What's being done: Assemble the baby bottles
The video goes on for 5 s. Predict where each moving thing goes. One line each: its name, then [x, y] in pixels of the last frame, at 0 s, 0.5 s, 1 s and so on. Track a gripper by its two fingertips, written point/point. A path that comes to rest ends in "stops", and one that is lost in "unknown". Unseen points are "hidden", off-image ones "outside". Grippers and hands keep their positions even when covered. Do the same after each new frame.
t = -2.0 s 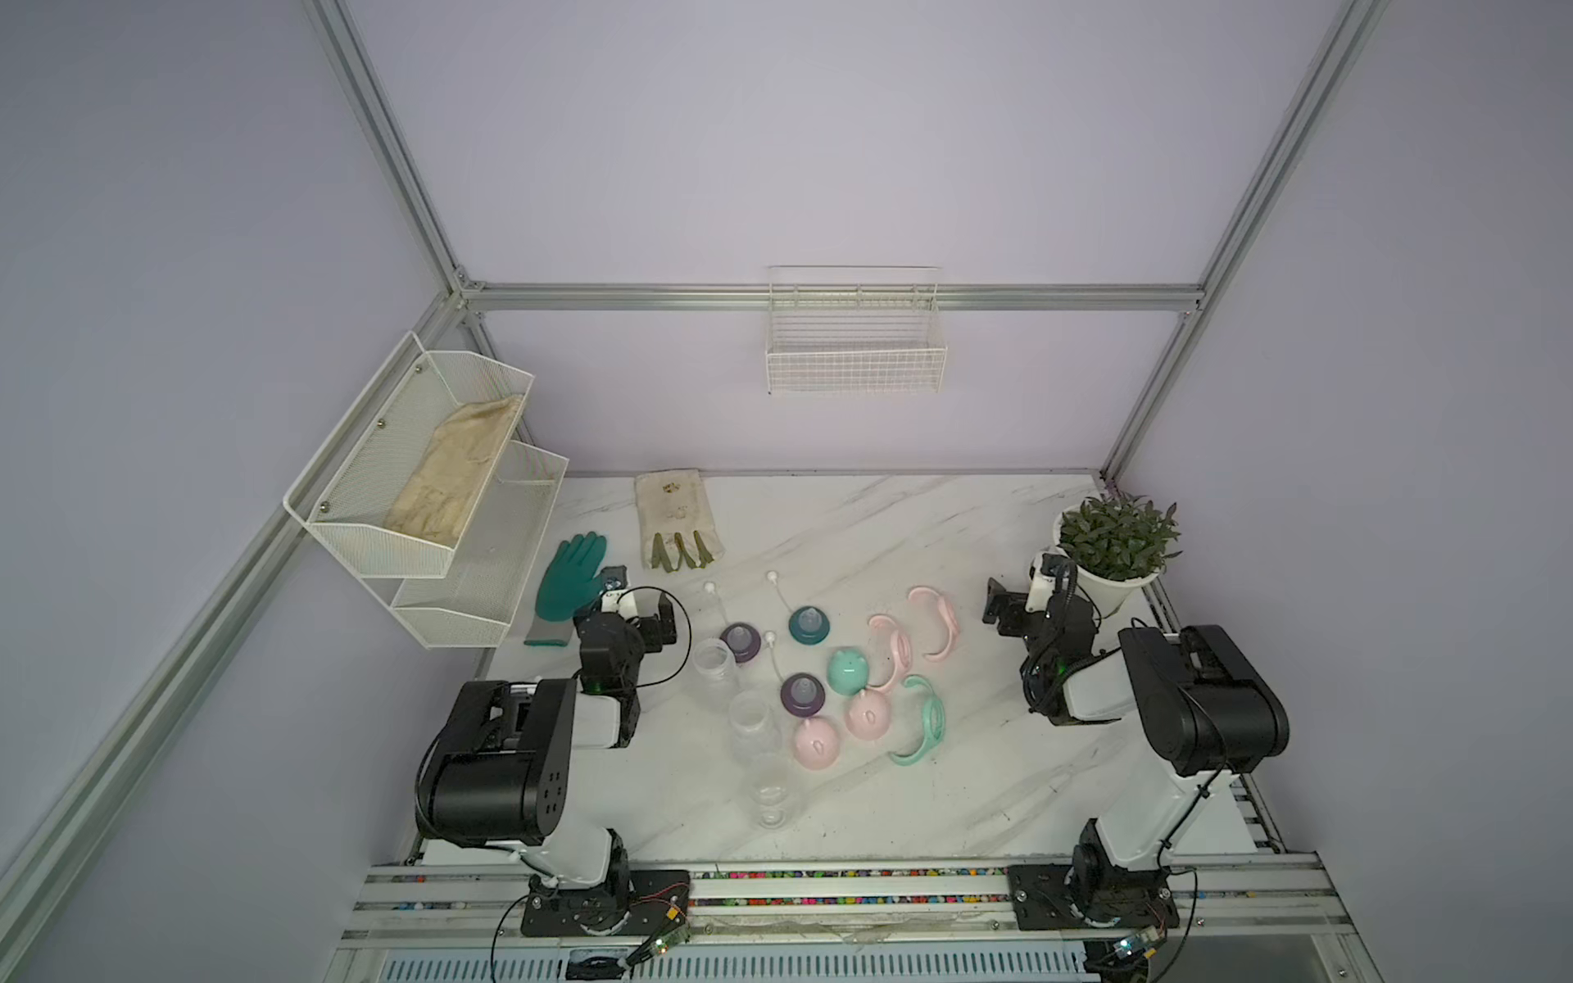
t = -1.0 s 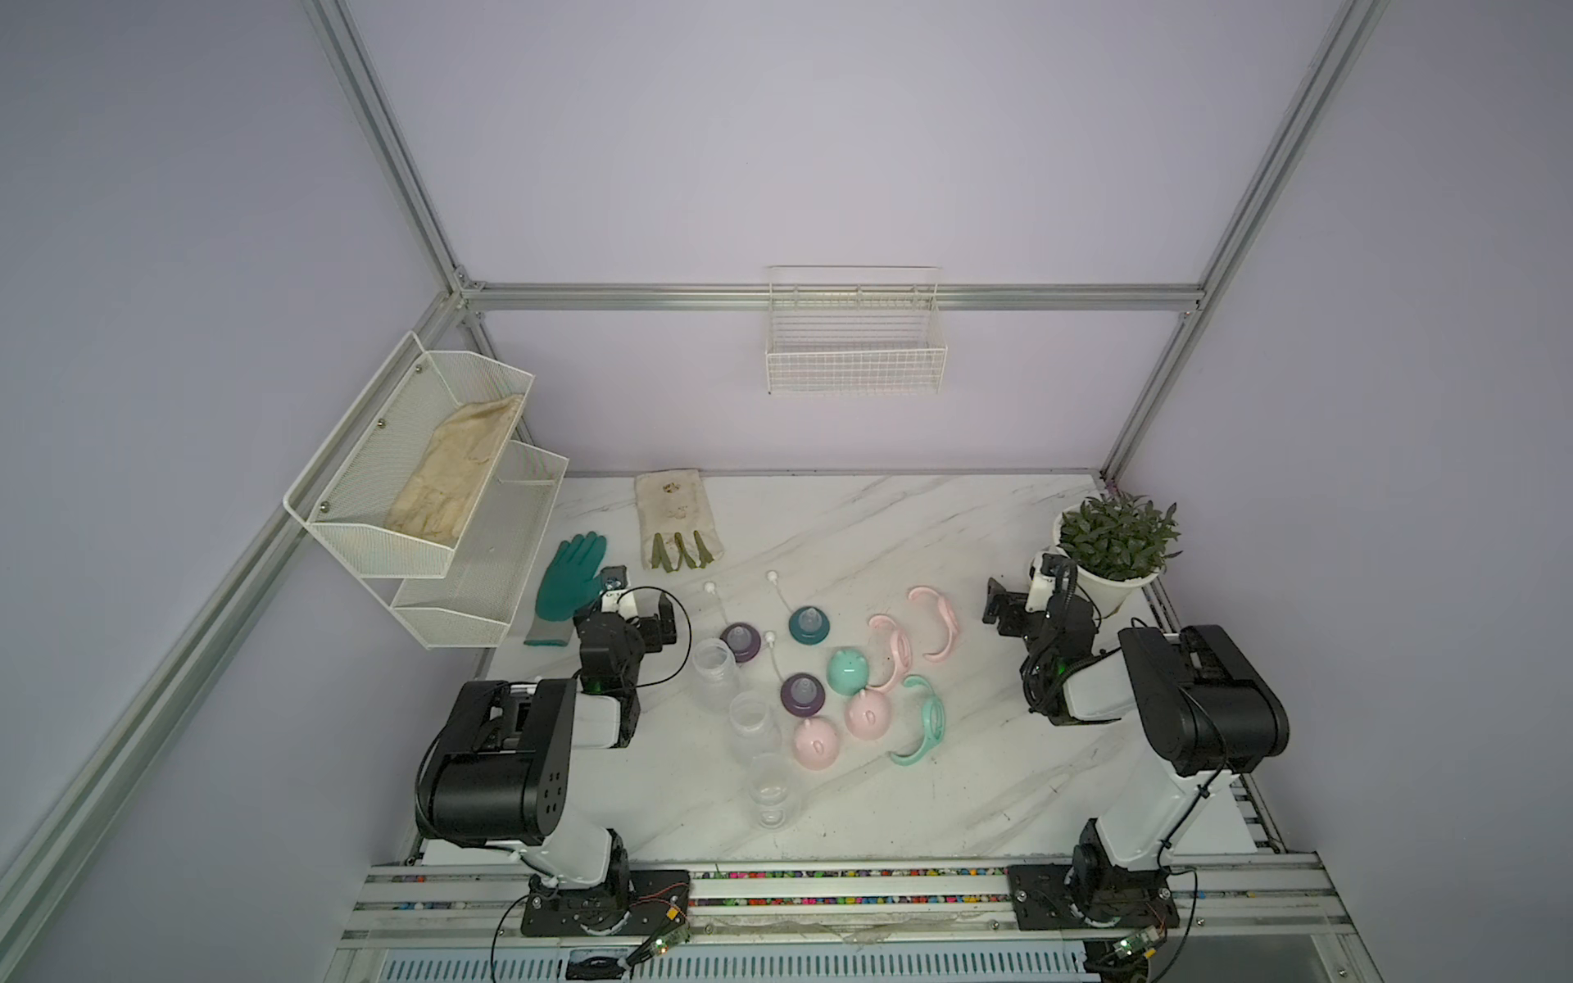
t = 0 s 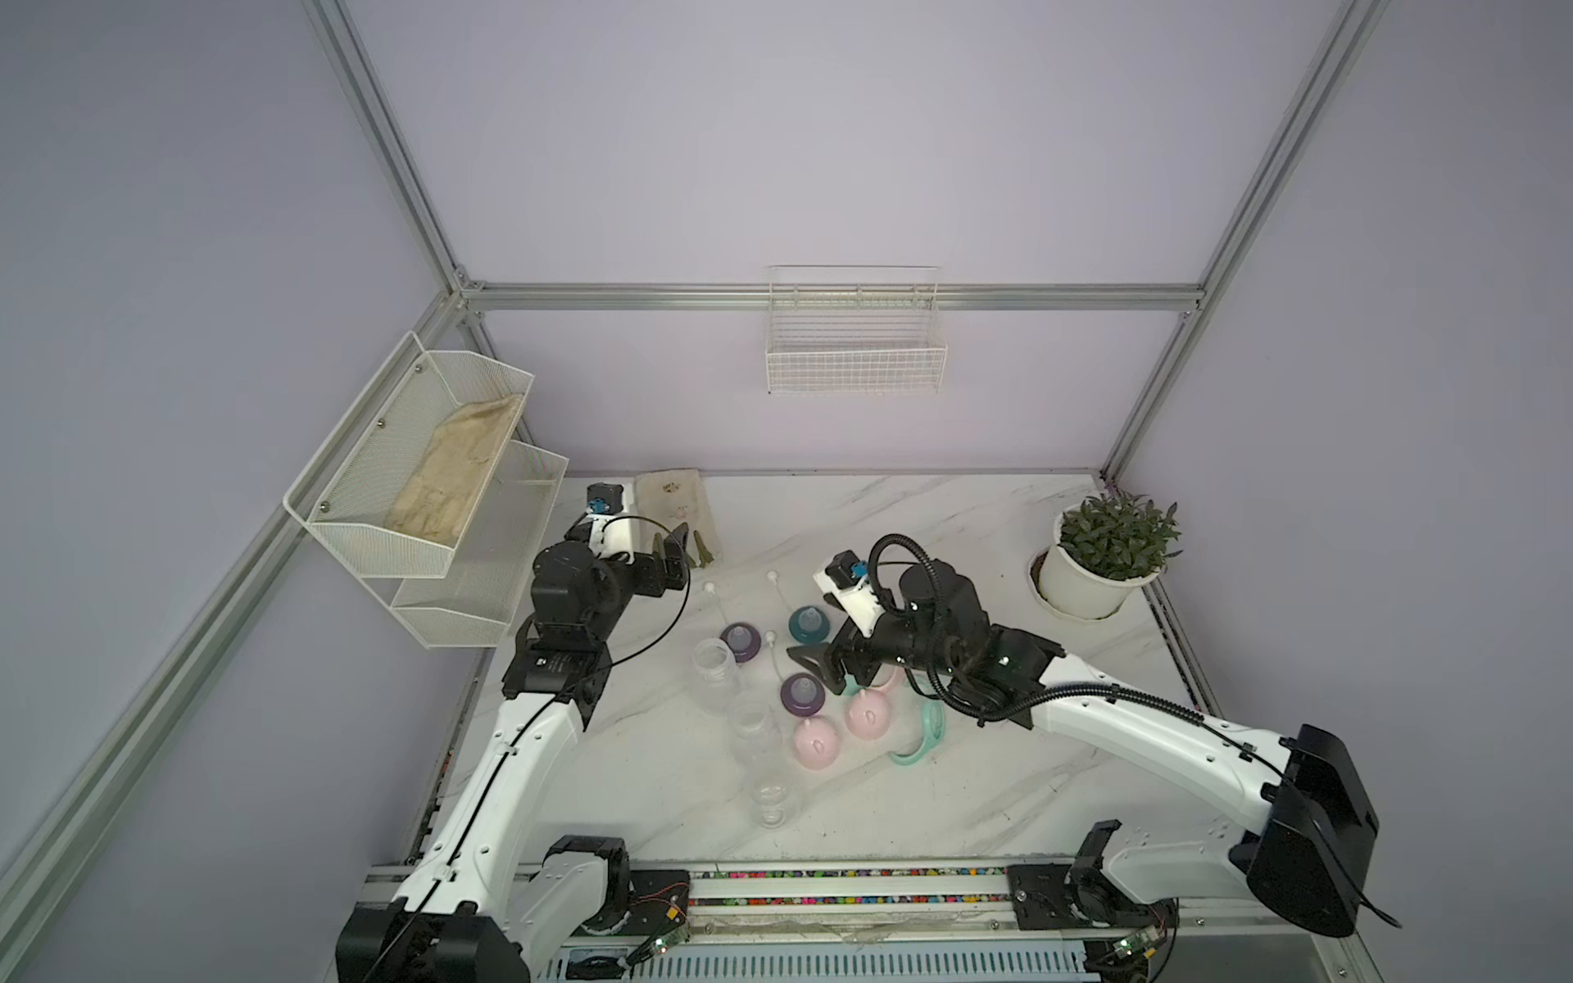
clear baby bottle: [772, 791] [772, 791] [772, 791] [772, 791] [782, 775] [806, 733] [833, 608] [796, 543] [786, 546] [789, 541] [763, 519]
robot's left gripper: [617, 518]/[685, 527] [628, 539]/[693, 548] [629, 535]/[695, 545] [629, 536]/[695, 546] [631, 538]/[697, 549] [660, 522]/[721, 542] [749, 511]/[780, 564] [770, 524]/[792, 584] [780, 533]/[794, 595] [784, 536]/[795, 596] [773, 521]/[794, 566]
robot's right gripper: [792, 649]/[828, 599] [753, 791]/[779, 723] [755, 813]/[787, 748] [749, 809]/[782, 750] [750, 800]/[773, 760] [775, 777]/[798, 738] [830, 561]/[867, 541] [769, 540]/[796, 517] [762, 544]/[784, 519] [766, 540]/[787, 515] [766, 547]/[798, 515]

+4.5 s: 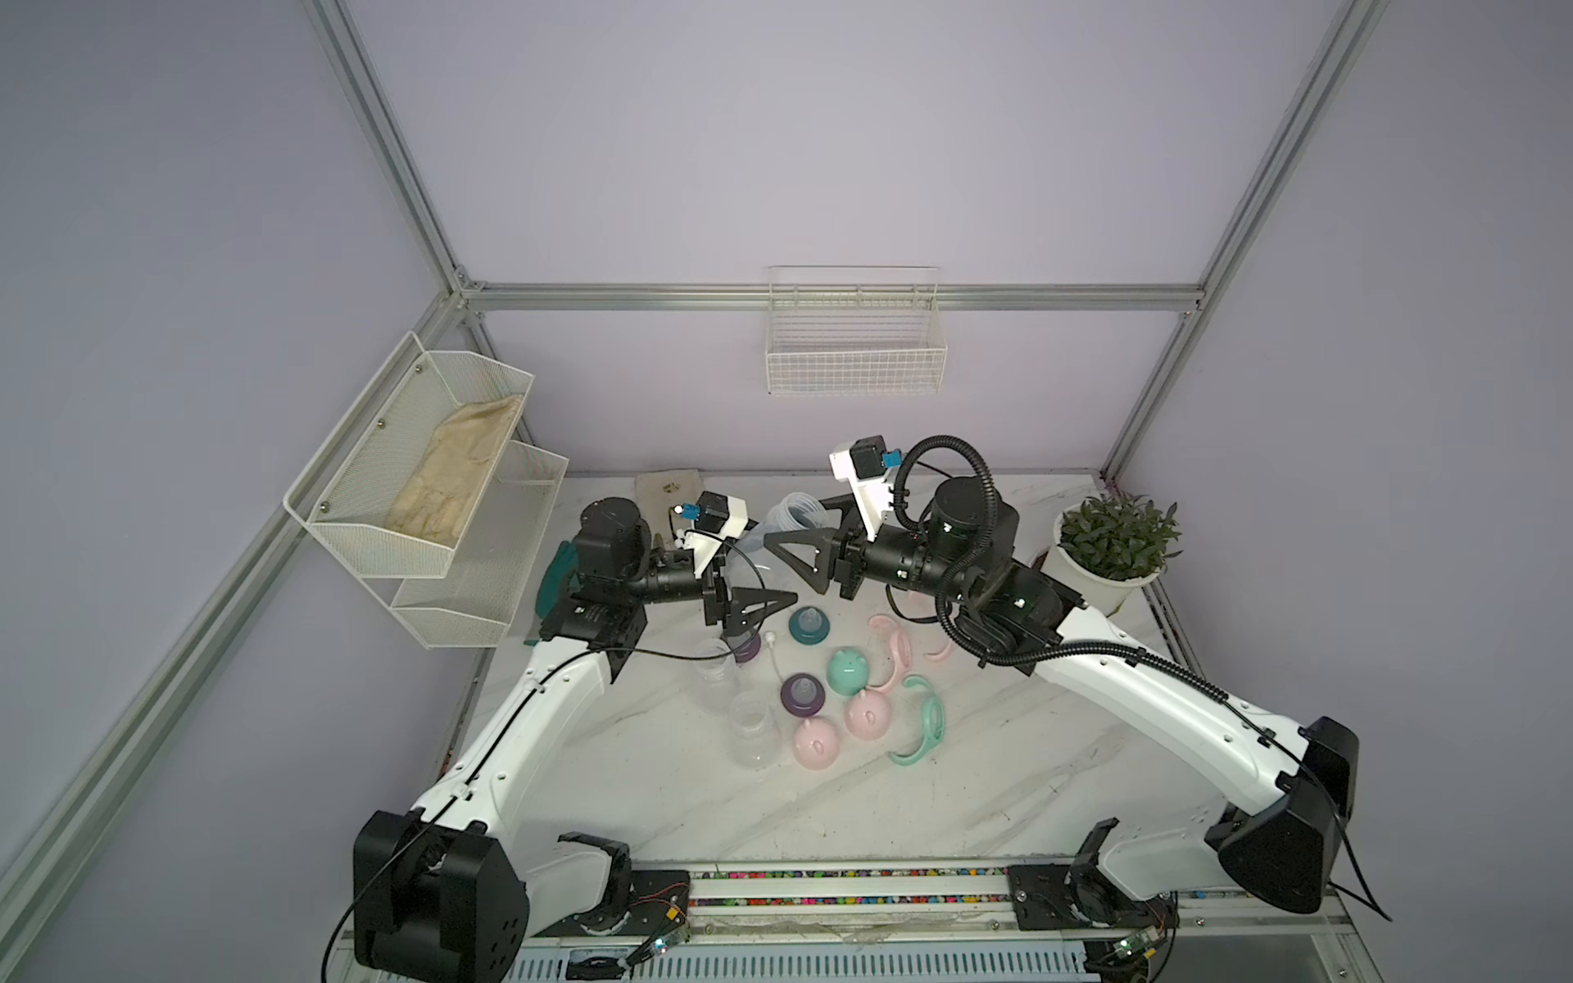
clear baby bottle: [789, 541] [763, 519] [738, 498] [726, 494] [730, 501] [737, 504] [789, 555] [802, 554] [815, 552] stops
pink handle ring: [936, 619] [936, 619] [936, 619] [936, 619] [936, 619] [936, 619] [946, 555] [909, 537] [871, 519] [846, 510] [848, 519]
robot's left gripper: [784, 536]/[795, 596] [773, 521]/[794, 566] [721, 499]/[762, 529] [707, 507]/[752, 534] [710, 509]/[755, 536] [716, 510]/[760, 540] [769, 556]/[804, 592] [803, 563]/[835, 603] [797, 549]/[832, 585] stops
robot's right gripper: [766, 540]/[787, 515] [766, 547]/[798, 515] [857, 578]/[902, 571] [948, 630]/[973, 636] [949, 636]/[967, 645] [943, 645]/[953, 652] [951, 592]/[956, 595] [872, 518]/[879, 518] [863, 537]/[870, 535] stops

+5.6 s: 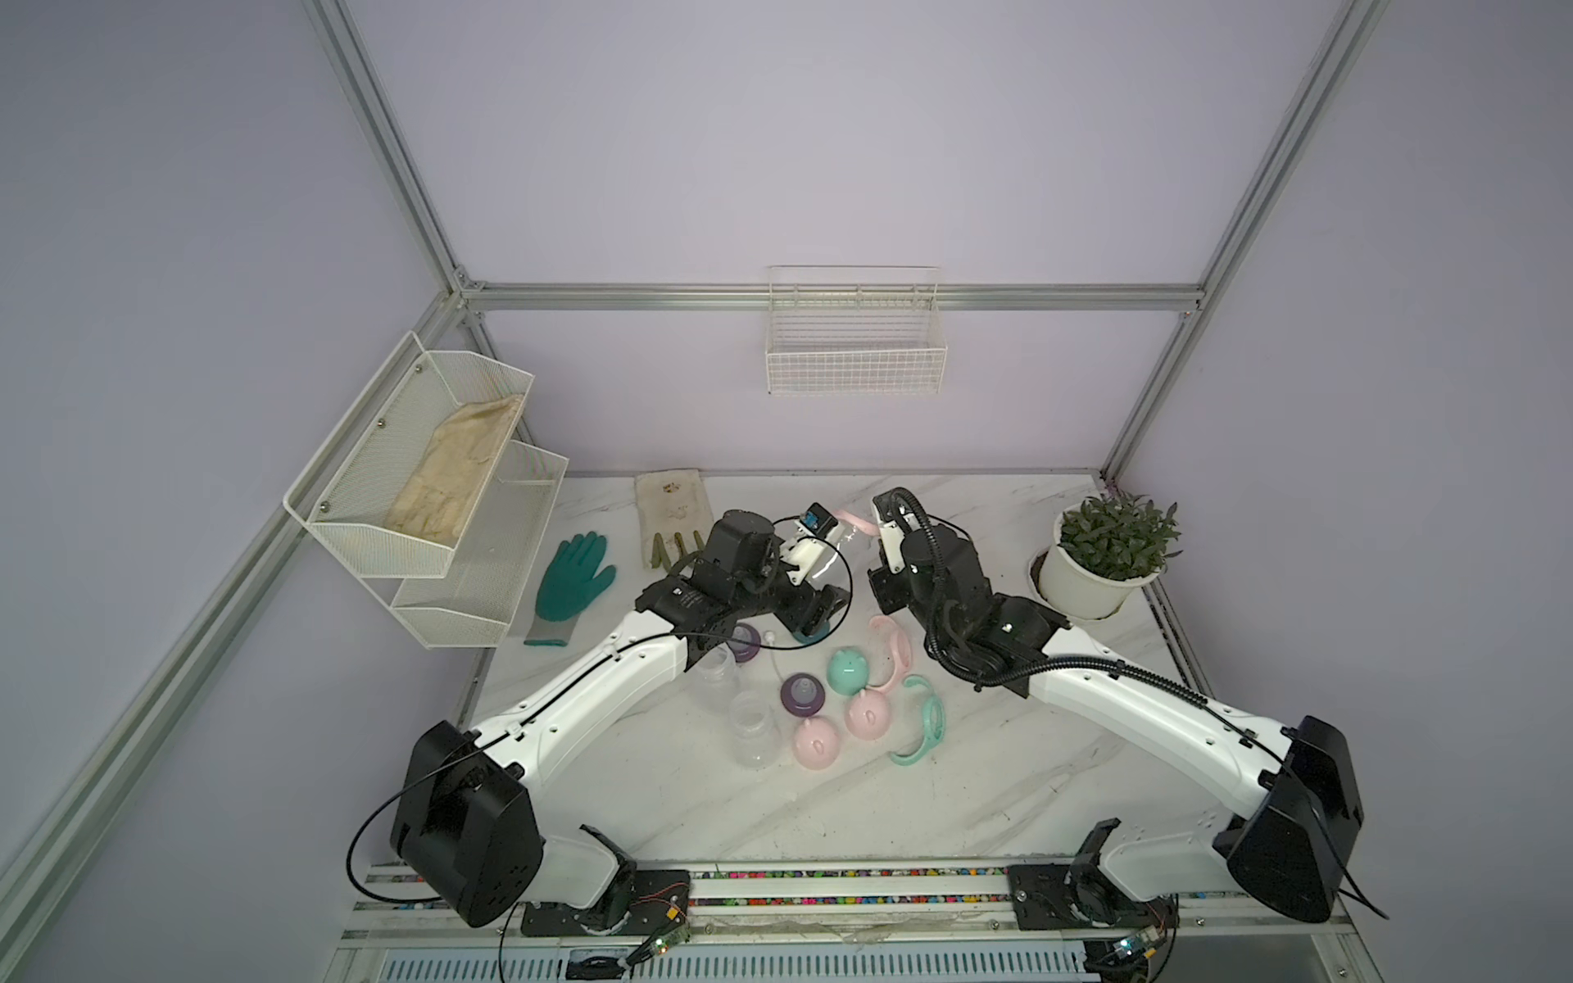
clear baby bottle: [836, 553] [833, 546] [836, 543] [839, 543] [842, 543] [848, 543] [850, 543] [843, 543] [806, 506] [759, 523] [752, 550]
pink handle ring: [858, 523] [858, 514] [863, 509] [866, 506] [870, 515] [878, 519] [880, 523] [868, 523] [818, 482] [761, 496] [753, 523]
robot's left gripper: [813, 561]/[848, 595] [818, 553]/[852, 587] [818, 550]/[853, 584] [820, 549]/[855, 583] [823, 552]/[857, 587] [827, 554]/[862, 586] [828, 557]/[864, 588] [822, 551]/[859, 582] [785, 509]/[829, 536] [732, 515]/[781, 542] [751, 547]/[790, 594]
robot's right gripper: [879, 545]/[886, 541] [879, 535]/[886, 532] [884, 531]/[891, 529] [888, 528]/[896, 526] [885, 542]/[893, 540] [891, 542]/[899, 539] [891, 547]/[899, 544] [878, 545]/[885, 542] [844, 591]/[880, 564] [827, 620]/[865, 593] [810, 622]/[847, 599]

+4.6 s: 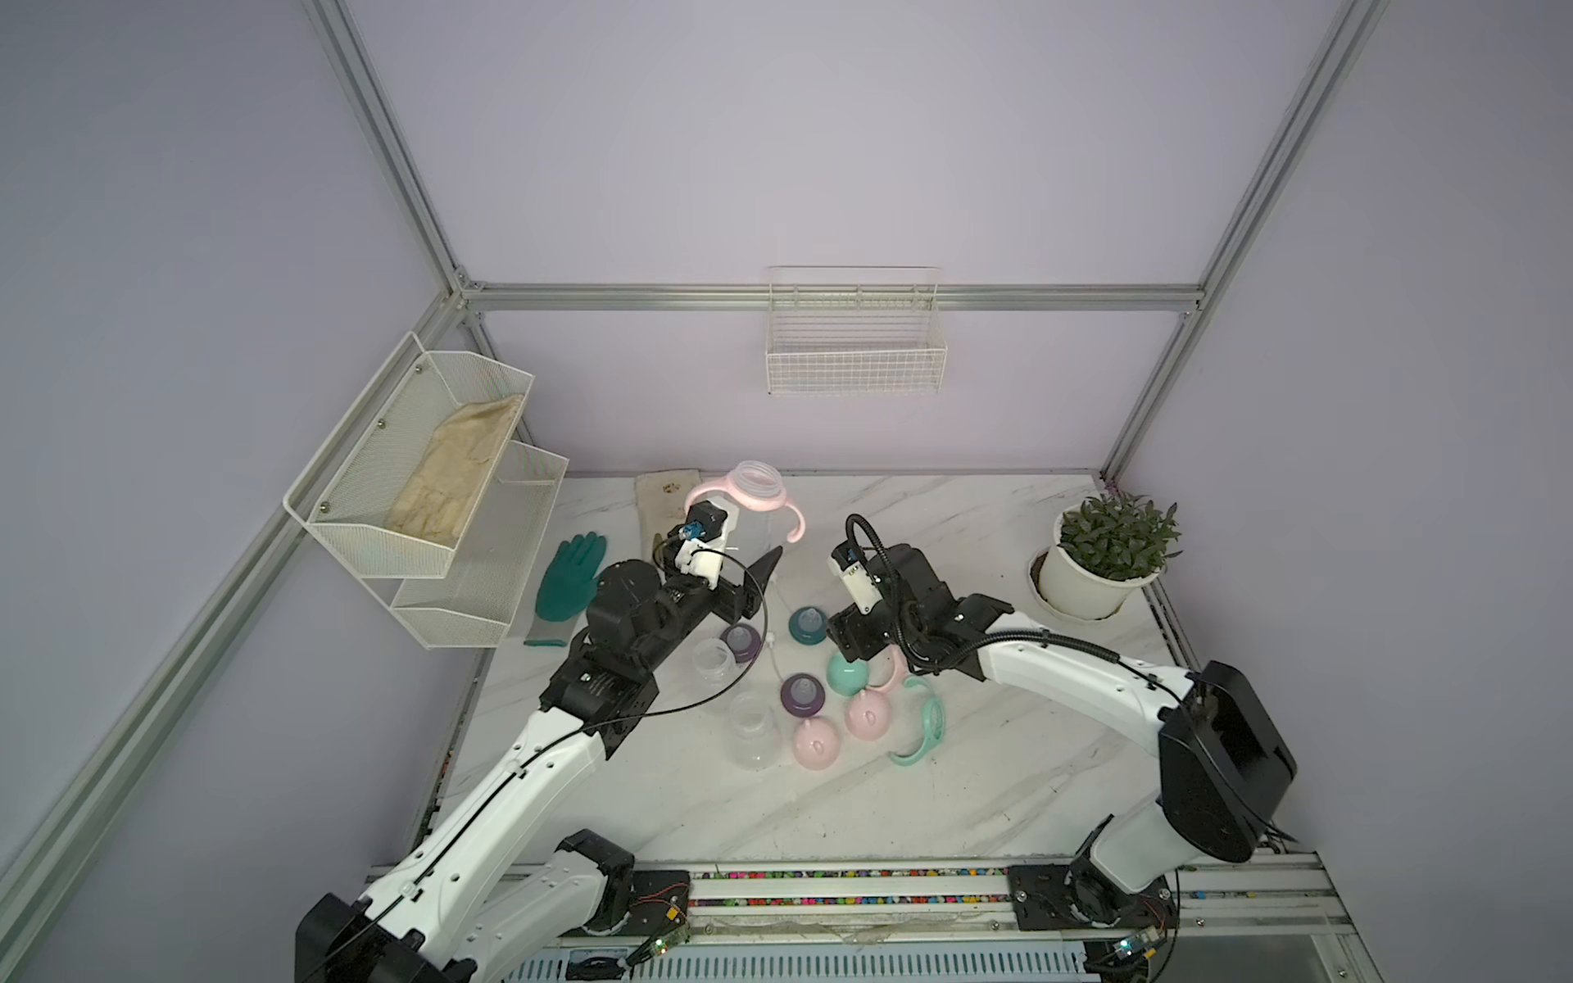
clear baby bottle: [750, 526] [753, 557] [755, 575] [755, 575] [755, 575] [755, 572] [756, 569] [760, 571] [767, 579] [779, 592] [788, 598]
pink handle ring: [750, 499] [754, 530] [757, 548] [757, 548] [758, 548] [757, 544] [757, 541] [761, 547] [771, 557] [788, 572] [800, 578]
purple nipple collar with straw: [801, 693] [801, 693] [801, 693] [801, 693] [801, 693] hidden hidden hidden [846, 505] [846, 472] [836, 478]
robot's left gripper: [730, 519]/[778, 549] [752, 548]/[790, 597] [750, 549]/[788, 599] [750, 550]/[788, 599] [749, 552]/[787, 600] [748, 552]/[787, 598] [739, 543]/[780, 586] [738, 541]/[778, 585] [755, 572]/[790, 611] [767, 590]/[798, 626] [779, 605]/[807, 640]
robot's right gripper: [824, 628]/[861, 602] [810, 619]/[846, 598] [788, 675]/[818, 647] [785, 706]/[816, 675] [781, 712]/[814, 681] [785, 709]/[814, 681] [791, 663]/[823, 639] [821, 584]/[857, 565] [827, 520]/[866, 499] [824, 484]/[864, 461] [813, 495]/[849, 470]

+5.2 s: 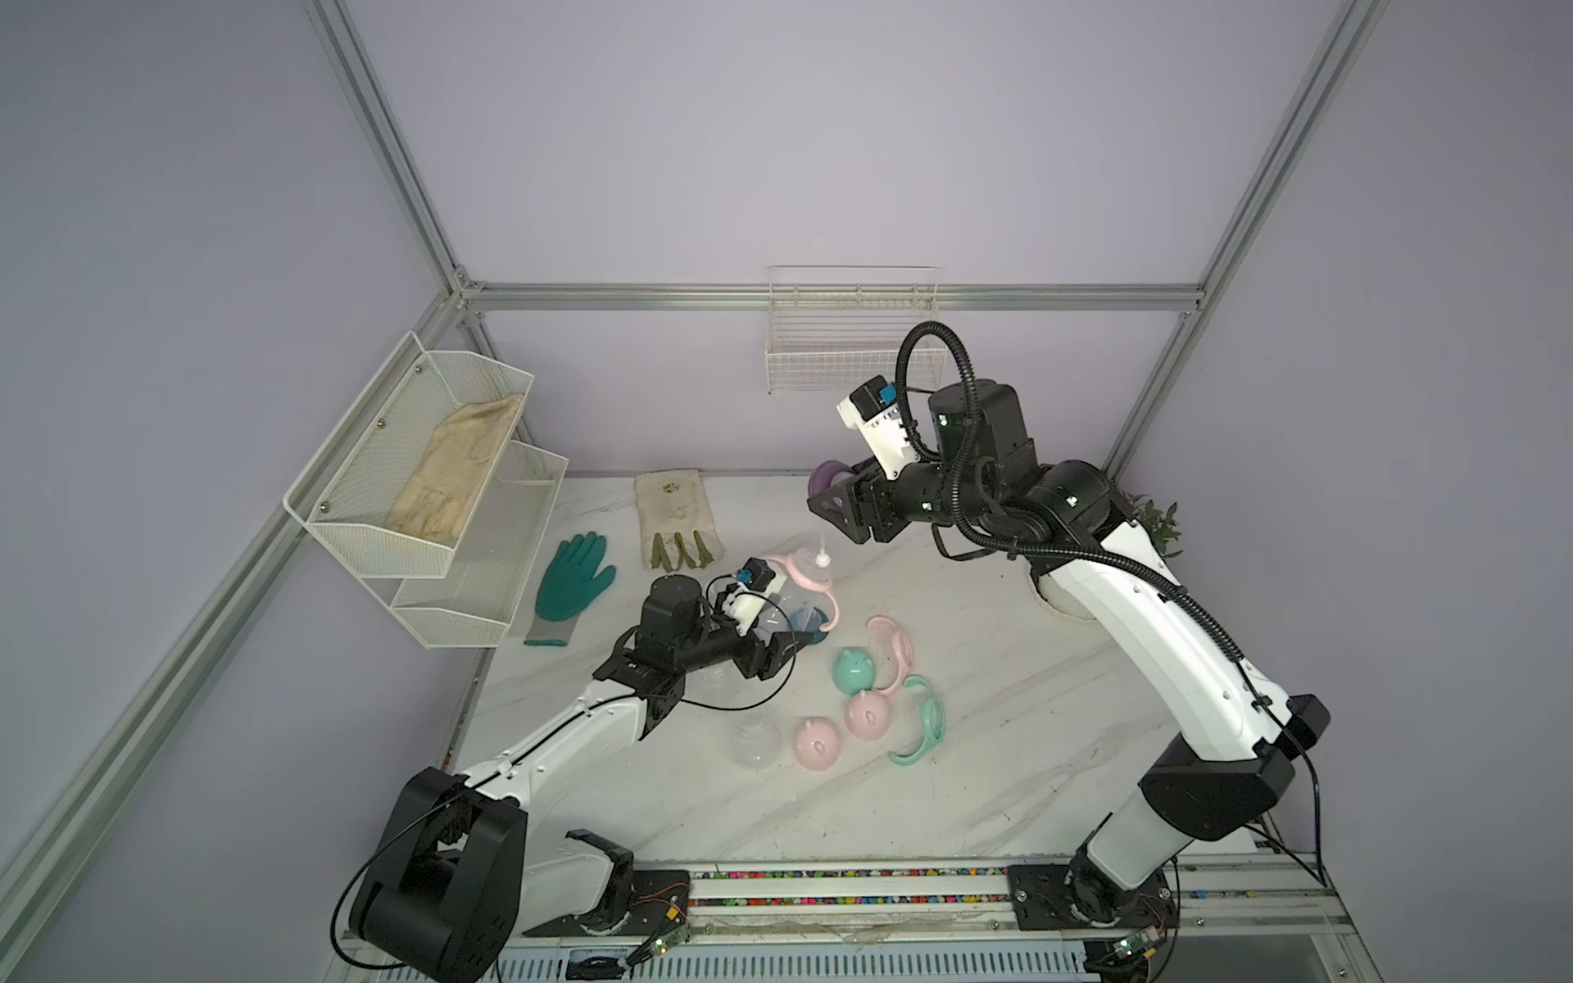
clear baby bottle: [791, 600] [794, 597] [796, 592] [804, 599] [807, 610] [809, 617] [807, 616] [788, 593] [758, 558] [773, 583] [800, 624]
pink handle ring: [804, 580] [806, 578] [809, 570] [822, 582] [825, 593] [827, 600] [827, 599] [806, 574] [773, 536] [792, 566] [823, 613]
purple nipple collar with straw: [831, 484] [826, 501] [831, 504] [832, 546] [838, 570] [842, 583] [840, 582] [824, 559] [801, 525] [819, 556] [847, 604]
robot's left gripper: [782, 600]/[810, 635] [786, 596]/[813, 633] [789, 582]/[816, 622] [805, 585]/[829, 633] [804, 590]/[827, 639] [808, 598]/[829, 648] [814, 608]/[833, 657] [772, 569]/[805, 612] [726, 528]/[765, 560] [741, 519]/[778, 553] [817, 617]/[834, 671]
robot's right gripper: [810, 503]/[846, 478] [806, 520]/[839, 495] [810, 524]/[842, 501] [814, 560]/[844, 541] [823, 588]/[853, 570] [827, 598]/[855, 579] [825, 599]/[851, 580] [804, 570]/[833, 560] [782, 518]/[810, 525] [792, 512]/[835, 515] [864, 564]/[900, 525]

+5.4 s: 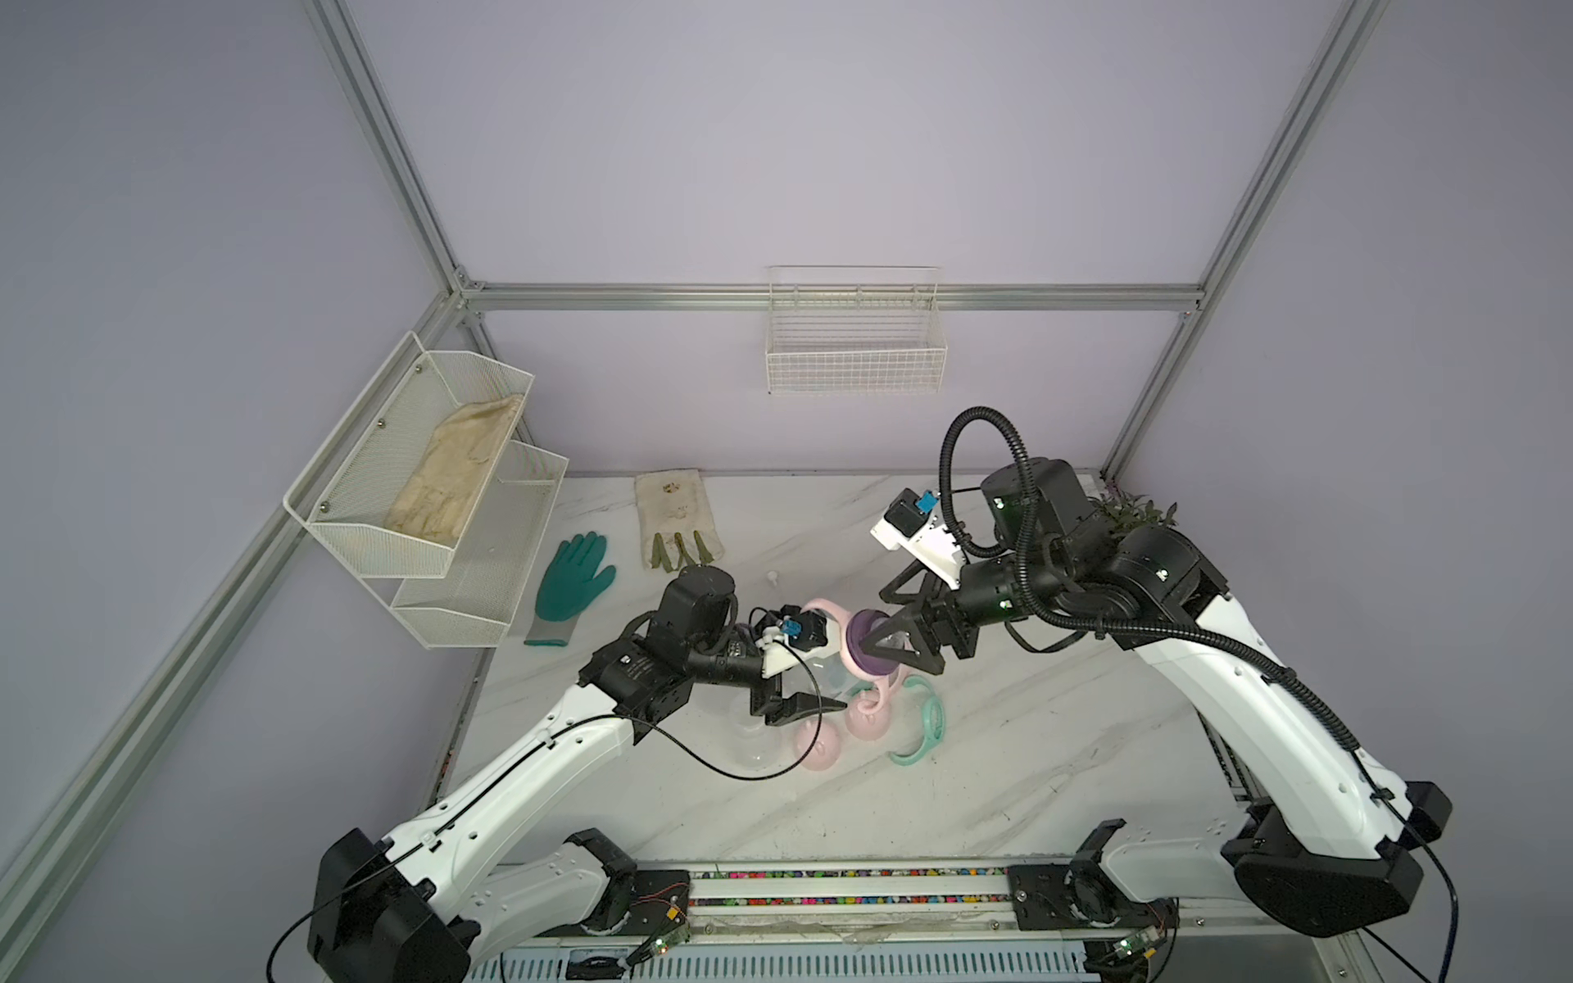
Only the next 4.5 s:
clear baby bottle: [821, 656] [823, 654] [823, 652] [811, 627] [796, 600] [784, 568] [762, 546] [809, 573] [820, 597] [828, 617]
pink handle ring: [848, 651] [850, 647] [850, 644] [838, 612] [821, 582] [806, 548] [782, 521] [831, 555] [846, 587] [858, 612]
purple nipple collar with straw: [870, 641] [873, 637] [873, 636] [860, 602] [848, 573] [833, 546] [804, 514] [855, 546] [872, 577] [885, 602]
robot's left gripper: [840, 641]/[844, 701] [843, 647]/[846, 706] [840, 643]/[845, 701] [812, 603]/[830, 659] [783, 570]/[811, 620] [761, 541]/[791, 581] [730, 522]/[763, 553] [790, 551]/[819, 601] [824, 596]/[840, 652] [823, 603]/[838, 659]
robot's right gripper: [862, 646]/[882, 599] [860, 671]/[880, 619] [863, 664]/[884, 623] [851, 625]/[875, 594] [838, 584]/[860, 571] [828, 547]/[845, 548] [854, 521]/[870, 529] [889, 550]/[907, 520] [875, 591]/[896, 555] [871, 616]/[890, 582]

